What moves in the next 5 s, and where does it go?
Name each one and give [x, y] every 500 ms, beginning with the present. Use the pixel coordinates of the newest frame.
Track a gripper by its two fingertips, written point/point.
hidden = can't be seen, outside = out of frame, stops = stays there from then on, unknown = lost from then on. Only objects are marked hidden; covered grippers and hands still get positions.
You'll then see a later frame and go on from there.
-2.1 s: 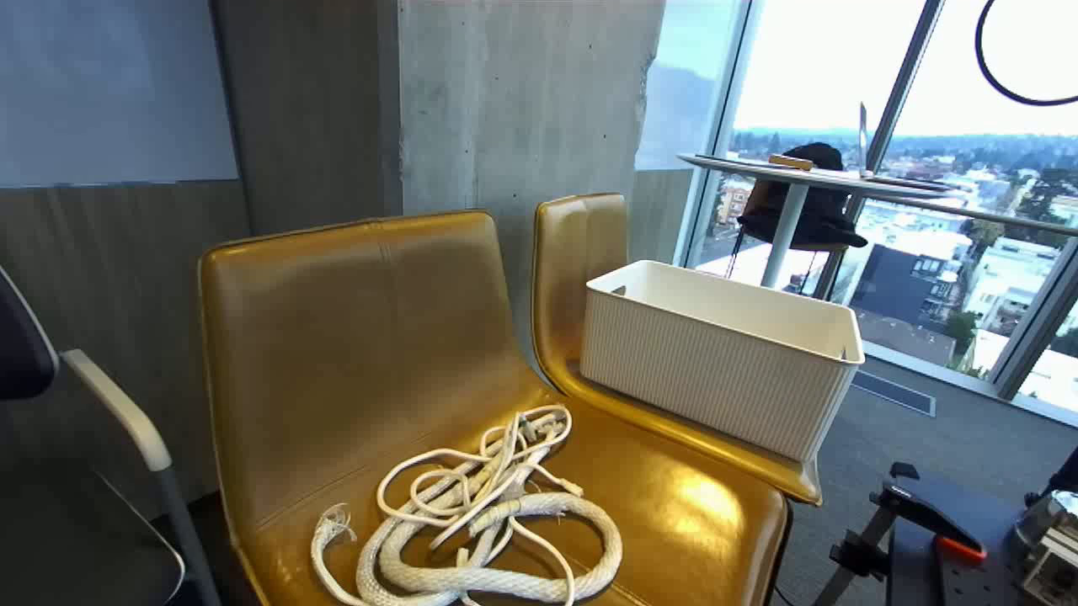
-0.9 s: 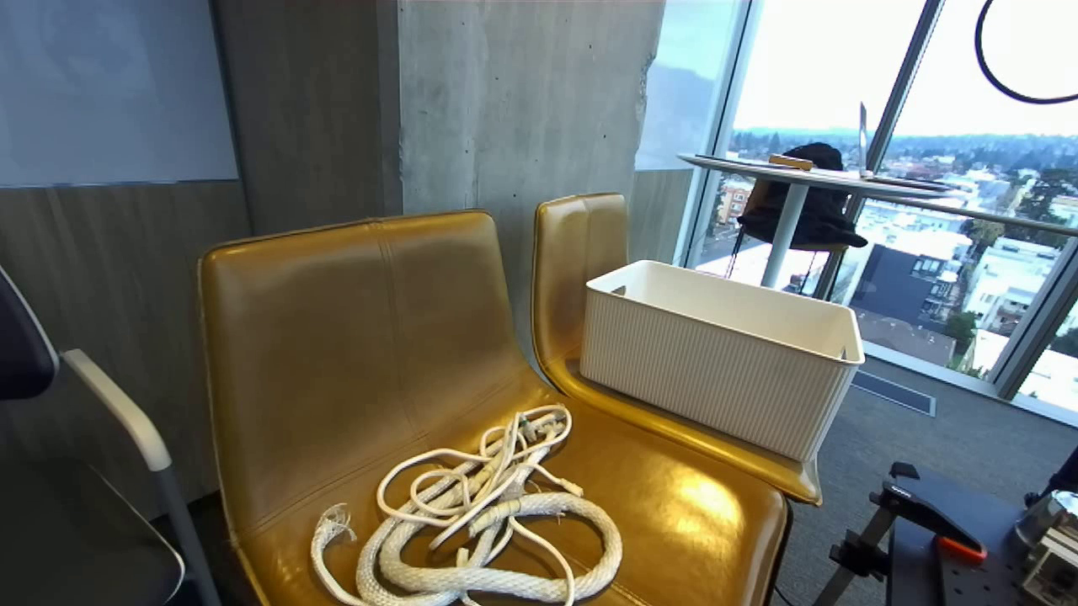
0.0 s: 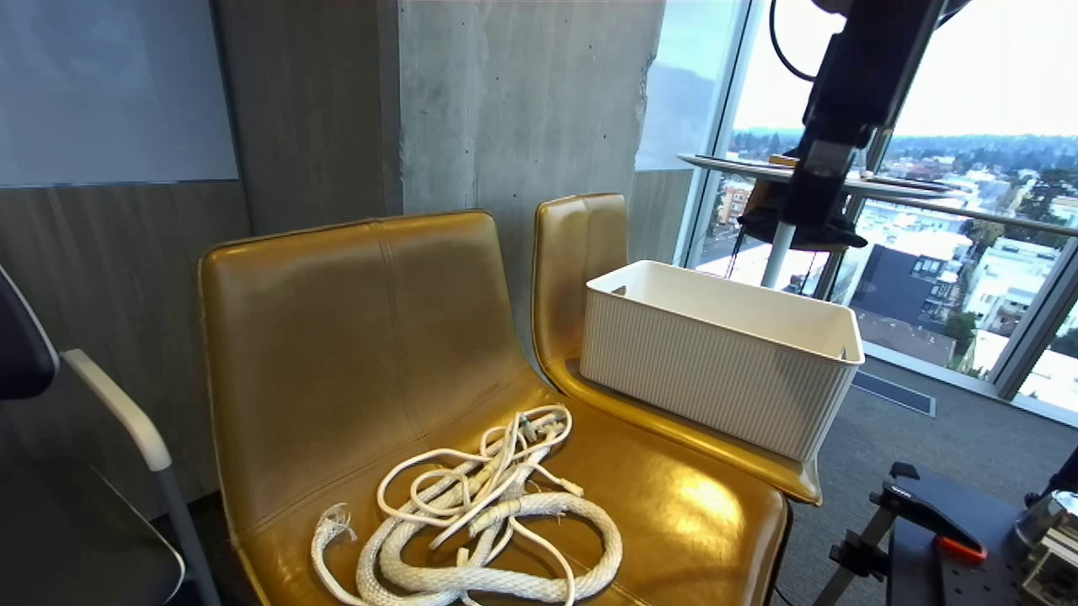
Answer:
thick white braided rope: [504, 537] [504, 537] [504, 537] [504, 537] [504, 537] [504, 537] [504, 537] [504, 537] [501, 520] [499, 503] [548, 383]
black two-finger robot gripper: [790, 212]/[802, 226] [645, 271]/[639, 301] [656, 307]/[696, 348] [678, 342]/[769, 393] [635, 402]/[734, 462] [575, 475]/[662, 532] [569, 517]/[639, 566] [577, 552]/[629, 593] [582, 505]/[616, 532] [587, 453]/[602, 466] [610, 279]/[622, 285]

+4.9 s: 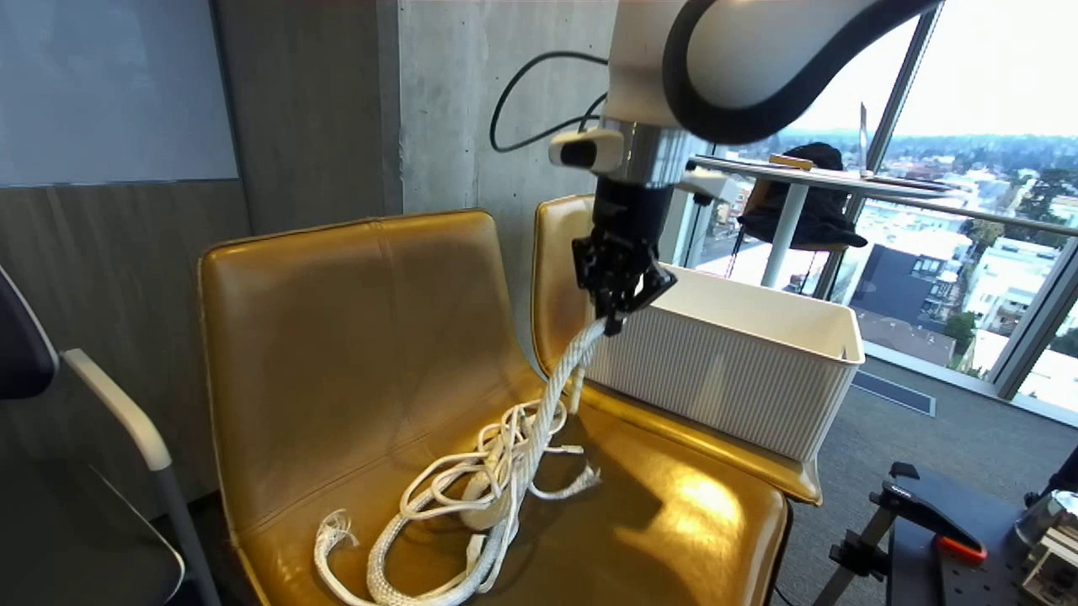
thick white braided rope: [537, 424] [579, 270] [628, 144] [689, 149] [744, 203] [790, 257] [775, 276] hidden hidden hidden hidden
black two-finger robot gripper: [601, 327]/[613, 333] [635, 147]/[646, 154] [682, 35]/[692, 39] [743, 57]/[752, 61] [787, 123]/[795, 127] [817, 188]/[824, 193] [787, 203]/[801, 210] [741, 169]/[765, 190] [669, 202]/[723, 251] [588, 300]/[652, 366] [549, 370]/[609, 432]

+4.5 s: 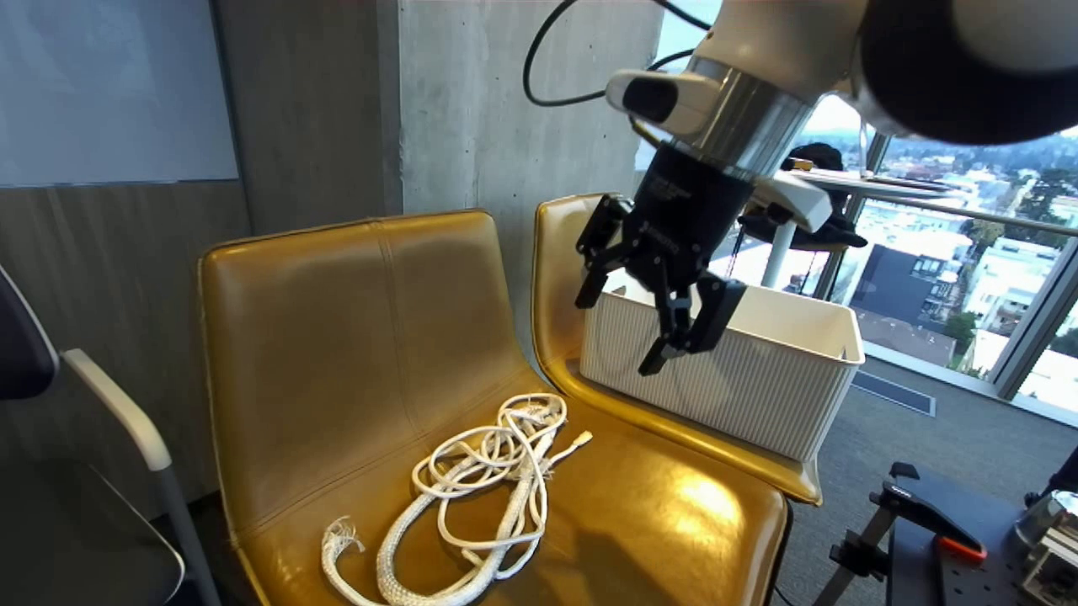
thick white braided rope: [465, 515] [465, 515] [465, 515] [465, 515] [451, 517] [451, 514] [474, 487] [530, 404] [633, 293] [717, 200] [724, 154]
short white rope with frayed end: [426, 559] [426, 559] [426, 559] [426, 559] [416, 554] [408, 548] [433, 523] [521, 413] [629, 273] [726, 157] [740, 89]
long thin white cord: [497, 466] [497, 466] [497, 466] [497, 466] [490, 470] [490, 466] [500, 452] [524, 419] [588, 384] [625, 418] [625, 427]
black two-finger robot gripper: [583, 306]/[647, 374] [547, 374]/[607, 436] [510, 442]/[566, 499] [476, 508]/[529, 560] [478, 525]/[510, 552] [485, 514]/[512, 536] [504, 465]/[533, 485] [562, 327]/[588, 344] [648, 188]/[672, 200] [757, 71]/[778, 82] outside

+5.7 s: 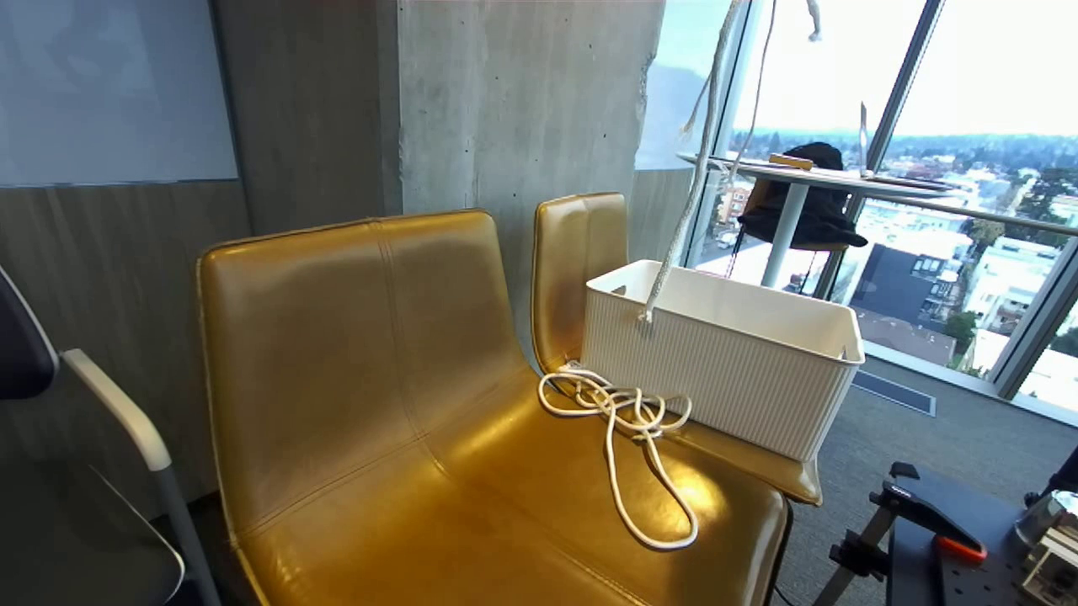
thick white braided rope: [709, 123] [712, 117] [714, 111] [733, 105] [750, 115] [753, 118] [720, 108] [708, 120] [737, 162] [765, 205] [773, 280]
short white rope with frayed end: [733, 64] [735, 61] [738, 59] [749, 60] [775, 97] [782, 119] [750, 114] [736, 127] [758, 166] [778, 202] hidden
black two-finger robot gripper: outside outside outside outside outside [779, 43]/[789, 48] outside outside outside [774, 124]/[783, 128] [757, 135]/[777, 134]

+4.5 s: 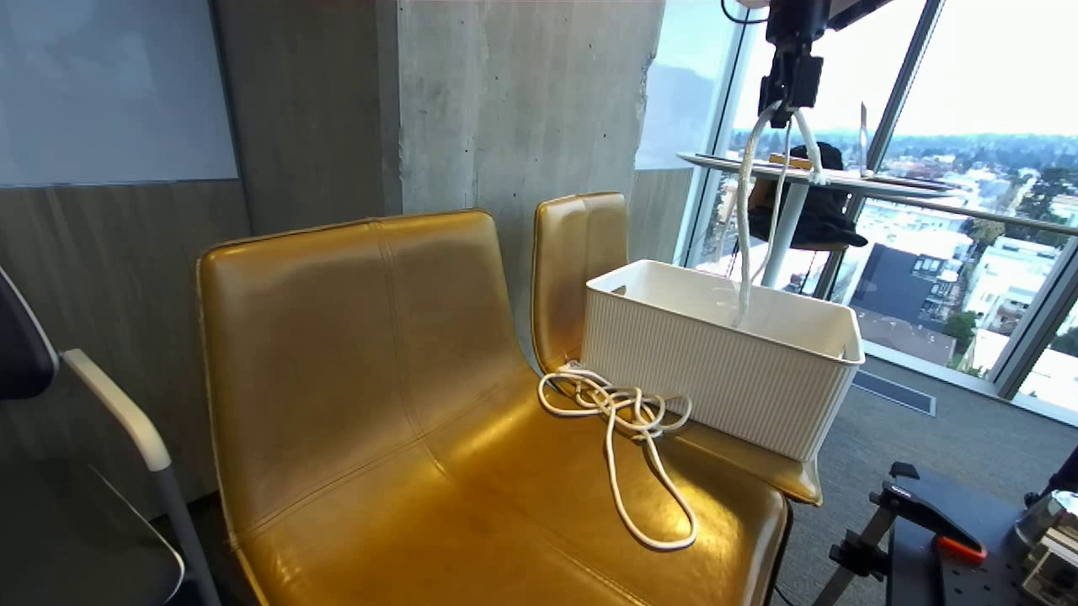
thick white braided rope: [765, 200] [772, 275] [780, 350] stops
black two-finger robot gripper: [775, 123]/[783, 128] [758, 134]/[777, 134] [741, 145]/[771, 140] [678, 133]/[724, 129] [623, 114]/[674, 120] [585, 109]/[638, 114] [572, 109]/[626, 113] [565, 169]/[618, 176] [556, 269]/[606, 281] [549, 304]/[596, 322] [553, 333]/[599, 353]

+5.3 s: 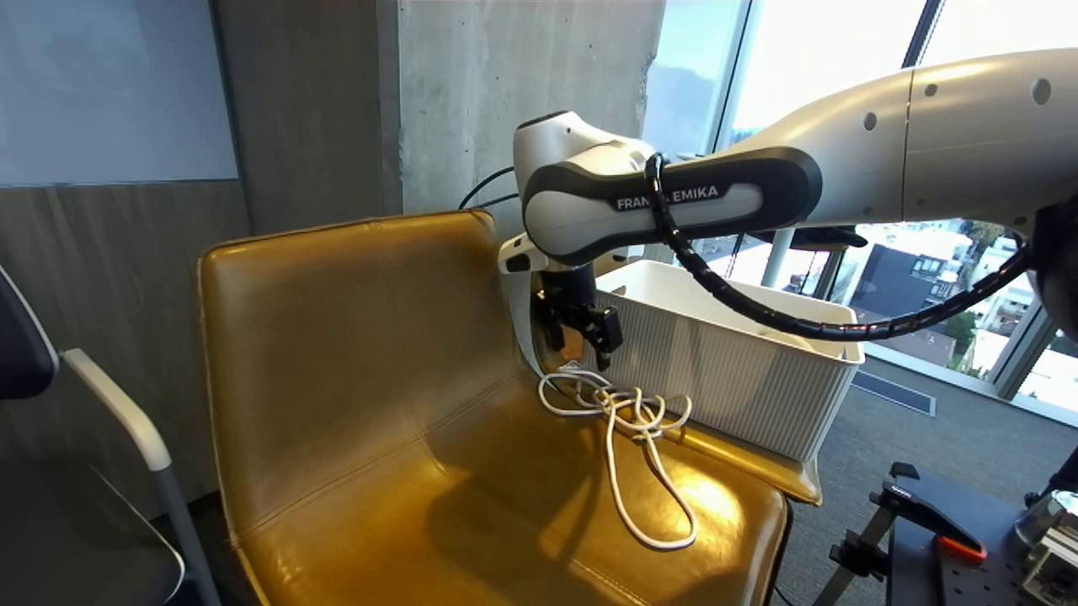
long thin white cord: [625, 428] [625, 428] [625, 428] [624, 429] [624, 430] [625, 438] [616, 436] [591, 425] [601, 387] [614, 347] [627, 306]
black two-finger robot gripper: [558, 348]/[603, 369] [562, 359]/[607, 379] [573, 368]/[617, 390] [578, 376]/[617, 398] [585, 384]/[617, 405] [597, 395]/[610, 403] [589, 389]/[600, 397] [556, 367]/[568, 374] [594, 285]/[605, 291] [637, 200]/[647, 204] [680, 114]/[689, 118]

